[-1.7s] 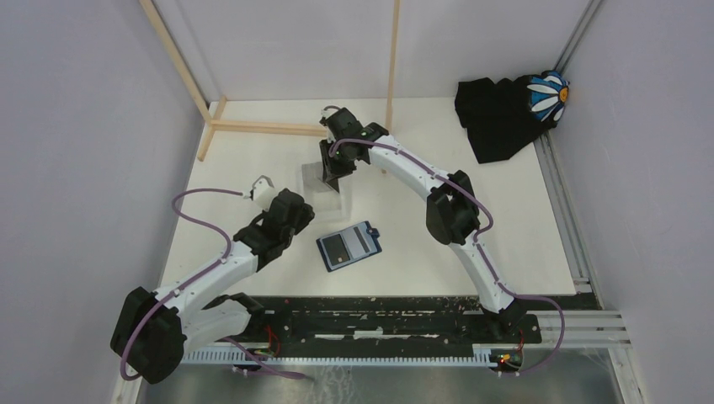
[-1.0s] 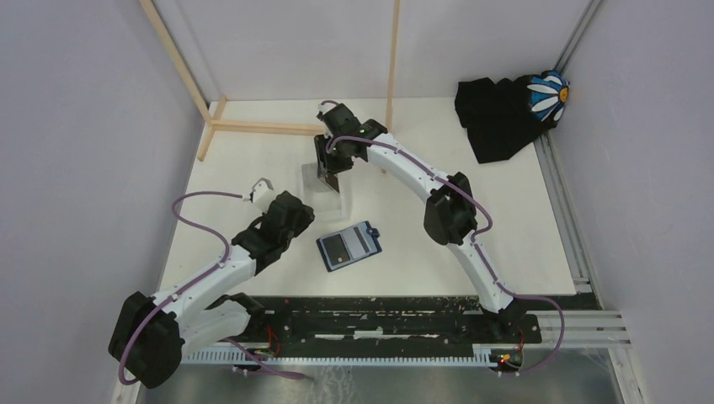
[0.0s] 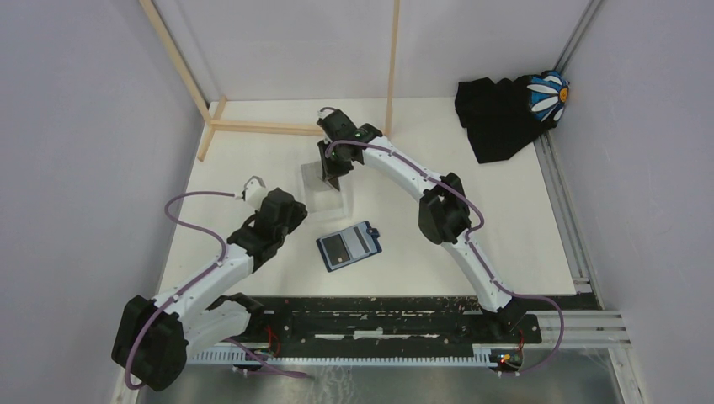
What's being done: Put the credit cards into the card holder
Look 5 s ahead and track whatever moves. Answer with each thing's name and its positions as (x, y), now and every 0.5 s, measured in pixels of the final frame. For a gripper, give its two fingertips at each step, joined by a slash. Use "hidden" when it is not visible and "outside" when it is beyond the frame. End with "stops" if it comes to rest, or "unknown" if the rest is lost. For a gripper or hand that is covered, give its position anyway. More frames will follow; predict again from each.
black credit card: (331, 181) (331, 179) (333, 177) (334, 176) (338, 174) (346, 200) (353, 222) (355, 231) (358, 236) (358, 237) (352, 233)
robot's left gripper: (294, 213)/(302, 205) (295, 211)/(303, 203) (297, 210)/(305, 202) (298, 210)/(306, 202) (298, 209)/(306, 202) (310, 198)/(319, 193) (325, 209)/(335, 206) (319, 215)/(335, 212) (318, 219)/(335, 216) (323, 221)/(339, 220) (332, 227)/(346, 227)
robot's right gripper: (325, 178)/(329, 177) (328, 176)/(332, 175) (331, 178)/(333, 177) (334, 177)/(334, 177) (344, 170)/(344, 170) (362, 197)/(362, 197) (363, 218)/(363, 218) (367, 231)/(367, 231) (369, 232)/(369, 232) (369, 233)/(369, 233) (364, 226)/(364, 226)

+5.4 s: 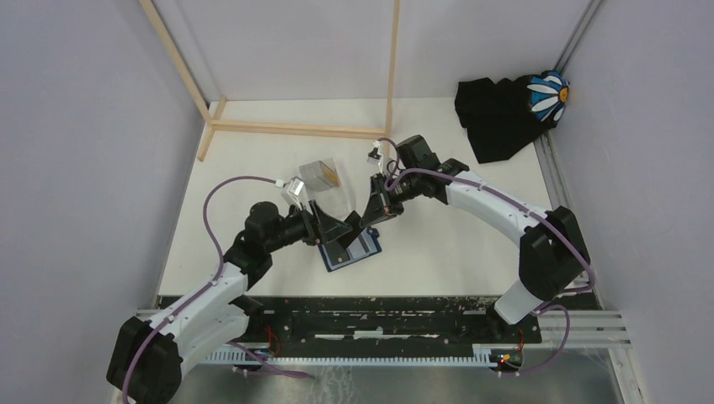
black credit card: (349, 230) (351, 230) (351, 226) (358, 226) (359, 221) (358, 218) (355, 216) (353, 219) (358, 224) (364, 232) (372, 235)
robot's left gripper: (339, 227)/(351, 227) (345, 233)/(348, 233) (348, 231)/(348, 231) (353, 224)/(353, 224) (357, 223)/(357, 223) (356, 218)/(356, 218) (355, 219)/(355, 219) (349, 220)/(351, 217) (339, 229)/(345, 222) (337, 239)/(339, 238) (337, 246)/(337, 246)
robot's right gripper: (361, 224)/(361, 224) (358, 220)/(358, 220) (357, 218)/(359, 219) (363, 209)/(371, 209) (370, 217)/(378, 218) (362, 213)/(369, 215) (357, 213)/(360, 216) (357, 210)/(357, 210) (362, 217)/(362, 217) (366, 223)/(366, 223) (372, 233)/(372, 233)

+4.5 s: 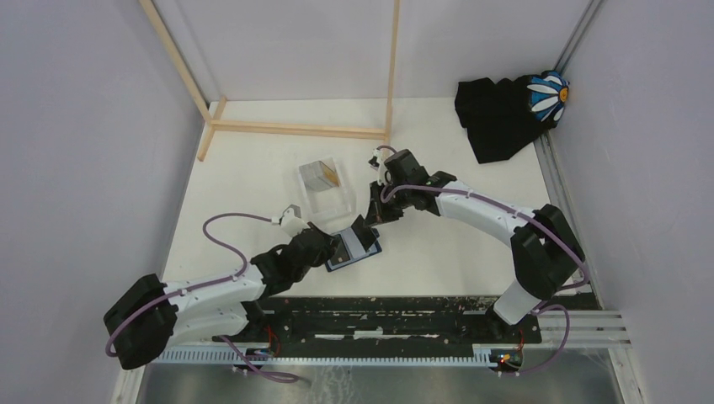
black credit card: (364, 232) (372, 235) (377, 237) (375, 237) (372, 234) (369, 234) (365, 236) (353, 240) stops
robot's left gripper: (338, 239)/(338, 239) (337, 246)/(337, 246) (336, 250)/(336, 250) (337, 251)/(337, 251) (337, 251)/(337, 251) (337, 251)/(337, 251) (338, 252)/(338, 252) (334, 251)/(334, 251) (324, 253)/(324, 253) stops
robot's right gripper: (366, 224)/(366, 224) (373, 233)/(373, 233) (378, 227)/(378, 227) (374, 227)/(374, 227) (371, 228)/(371, 228) (368, 226)/(368, 226) (363, 230)/(363, 230) (355, 233)/(355, 233) stops

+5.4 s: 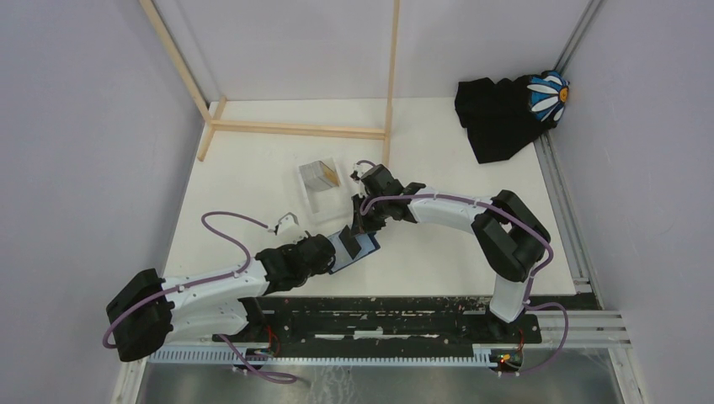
robot's right gripper: (351, 234)/(351, 234) (352, 236)/(352, 236) (352, 238)/(352, 238) (353, 238)/(353, 238) (353, 239)/(353, 239) (351, 238)/(351, 238) (349, 235)/(349, 235) (344, 239)/(344, 239) (345, 243)/(352, 241) (349, 239)/(360, 235) (367, 230)/(382, 223)

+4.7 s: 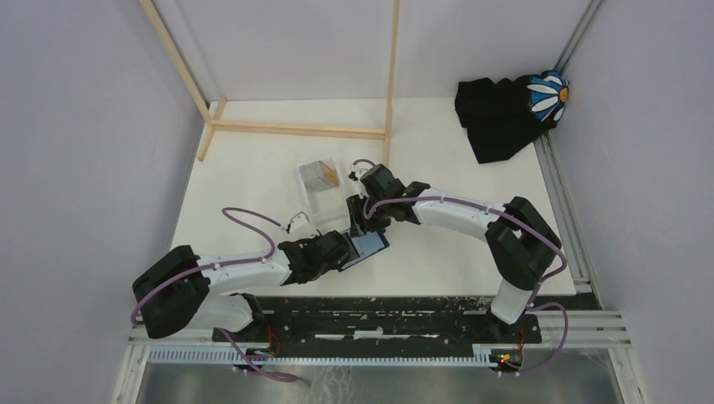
black credit card: (347, 248) (347, 248) (347, 248) (347, 248) (345, 248) (340, 247) (339, 247) (340, 245) (340, 243) (340, 239) (345, 234)
robot's left gripper: (333, 255)/(333, 255) (333, 254)/(333, 254) (335, 247)/(335, 247) (326, 251)/(330, 247) (316, 261)/(321, 256) (318, 261)/(324, 257) (324, 258)/(329, 253) (326, 255)/(331, 250) (326, 252)/(331, 247) (329, 245)/(334, 240) (343, 238)/(347, 233)
robot's right gripper: (352, 234)/(365, 229) (370, 230)/(386, 223) (374, 232)/(390, 226) (376, 236)/(392, 228) (379, 242)/(395, 236) (372, 243)/(388, 237) (365, 243)/(381, 238) stops

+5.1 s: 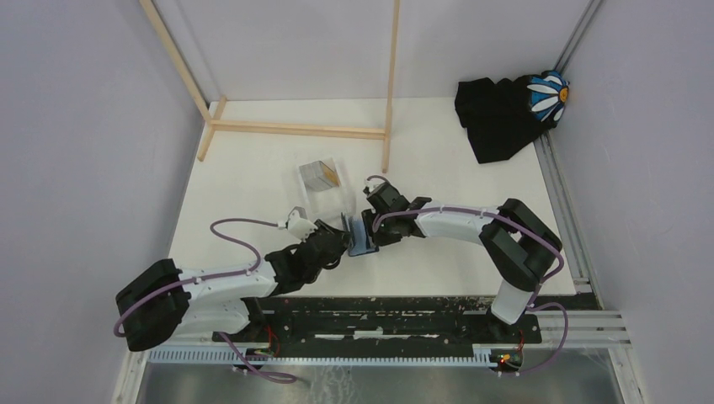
robot's left gripper: (345, 238)/(350, 233) (355, 235)/(359, 231) (364, 234)/(369, 229) (367, 233)/(372, 229) (363, 238)/(371, 231) (355, 240)/(363, 233) (352, 237)/(359, 230) (354, 242)/(361, 236) (358, 241)/(365, 236) (360, 241)/(367, 235) (363, 238)/(372, 232)
robot's right gripper: (368, 247)/(378, 244) (370, 250)/(381, 247) (389, 251)/(403, 247) (394, 244)/(409, 239) (384, 232)/(401, 227) (379, 230)/(396, 224) (371, 226)/(388, 220) (374, 222)/(382, 219) (377, 219)/(381, 217) (379, 216)/(382, 215) (383, 214)/(383, 214)

